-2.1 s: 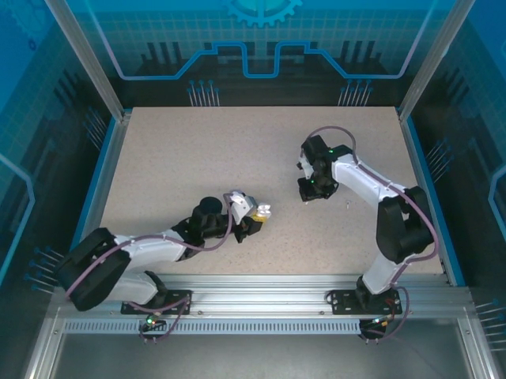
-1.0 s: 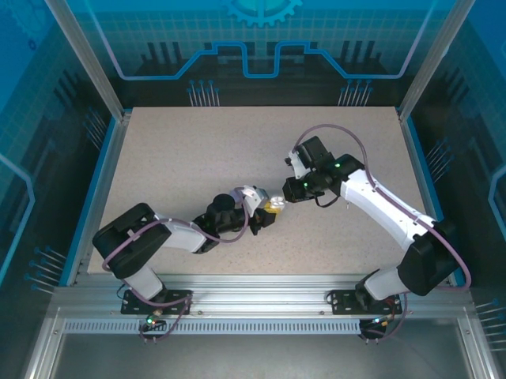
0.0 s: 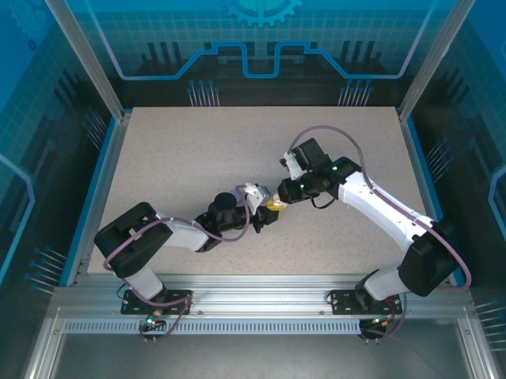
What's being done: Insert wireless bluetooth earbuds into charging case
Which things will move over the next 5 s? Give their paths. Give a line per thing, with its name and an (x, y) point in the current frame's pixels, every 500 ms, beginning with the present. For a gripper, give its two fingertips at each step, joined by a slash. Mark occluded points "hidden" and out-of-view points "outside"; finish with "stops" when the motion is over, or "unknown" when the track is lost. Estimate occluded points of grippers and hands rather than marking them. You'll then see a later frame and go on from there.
robot's right gripper: (283, 195)/(287, 195) (282, 196)/(285, 195) (282, 197)/(286, 195) (280, 200)/(284, 198) (278, 202)/(285, 198) (283, 196)/(290, 191) (291, 199)/(297, 196) (316, 193)/(324, 194) (327, 201)/(336, 203) (347, 196)/(354, 197) (349, 203)/(356, 204)

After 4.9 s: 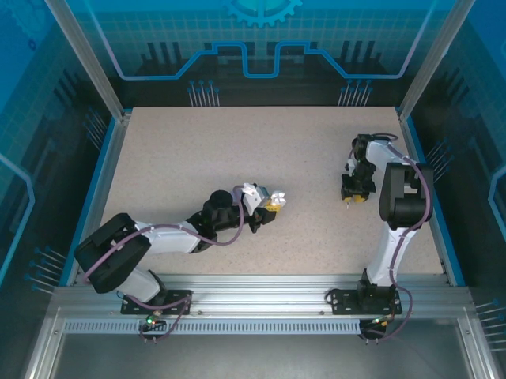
white earbud: (349, 205) (349, 205) (344, 202) (337, 199) (329, 196) (311, 196) (299, 196) (294, 195) (293, 194) (293, 191) (292, 189)
robot's right gripper: (349, 202)/(357, 203) (348, 205)/(355, 206) (350, 205)/(354, 206) (345, 204)/(349, 204) (329, 193)/(334, 194) (312, 193)/(316, 194) (298, 195)/(302, 196) (294, 195)/(298, 196) (294, 193)/(298, 194) (294, 191)/(298, 193) (293, 187)/(297, 188)

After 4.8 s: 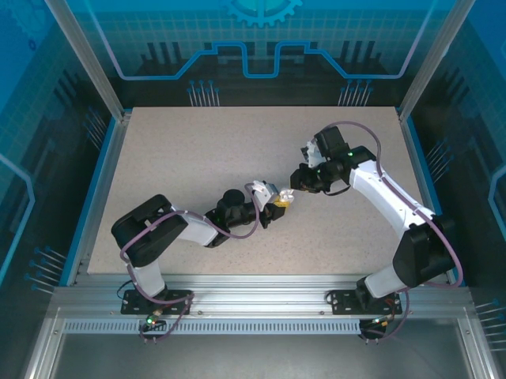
white earbud: (293, 189) (292, 190) (291, 191) (290, 192) hidden hidden hidden (285, 194) (285, 195) (284, 200) (284, 201)
robot's right gripper: (293, 187)/(297, 188) (294, 188)/(298, 189) (293, 189)/(297, 190) (293, 190)/(297, 191) (292, 193)/(296, 194) (291, 193)/(298, 194) (288, 190)/(297, 191) (295, 185)/(304, 187) (298, 182)/(308, 179) (294, 203)/(306, 185) (294, 212)/(300, 190)

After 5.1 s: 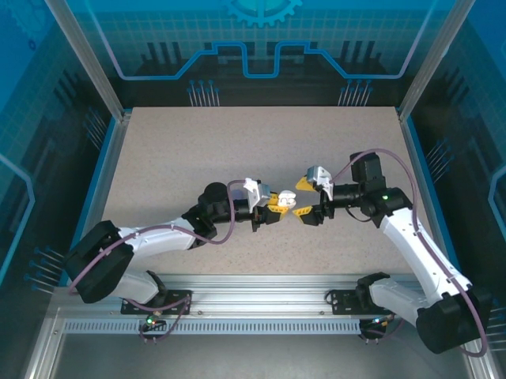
white charging case: (287, 199) (287, 200) (288, 201) (287, 202) (286, 202) (285, 203) (285, 203) (285, 203) (285, 203) (282, 201) (275, 193)
robot's left gripper: (287, 202)/(289, 208) (287, 202)/(289, 208) (288, 203)/(289, 209) (288, 203)/(289, 209) (286, 201)/(287, 207) (286, 202)/(288, 208) (286, 202)/(288, 208) (286, 202)/(288, 208) (285, 198)/(288, 212) (268, 189)/(276, 211) (218, 173)/(236, 185)
robot's right gripper: (294, 210)/(298, 189) (291, 213)/(293, 194) (293, 212)/(293, 197) (296, 213)/(297, 199) (293, 208)/(293, 196) (297, 207)/(298, 192) (288, 208)/(288, 194) (287, 205)/(287, 198) (288, 205)/(287, 200) (286, 198)/(286, 194) (276, 188)/(278, 186)

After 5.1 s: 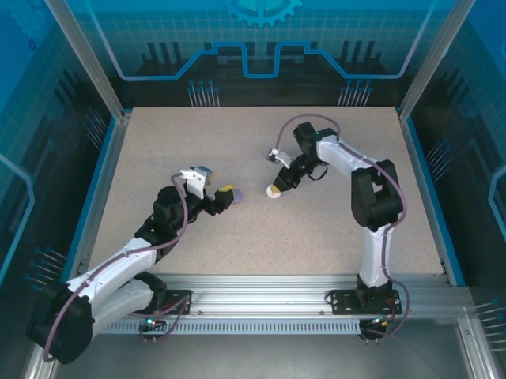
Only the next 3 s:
robot's left gripper: (213, 174)/(232, 185) (208, 176)/(228, 185) (208, 176)/(228, 185) (208, 176)/(227, 184) (184, 165)/(211, 169) (159, 178)/(187, 176) (159, 179)/(186, 178)
robot's right gripper: (275, 190)/(276, 188) (273, 191)/(275, 190) (274, 193)/(276, 193) (275, 191)/(282, 189) (298, 177)/(310, 174) (321, 191)/(347, 188) (325, 187)/(351, 183)

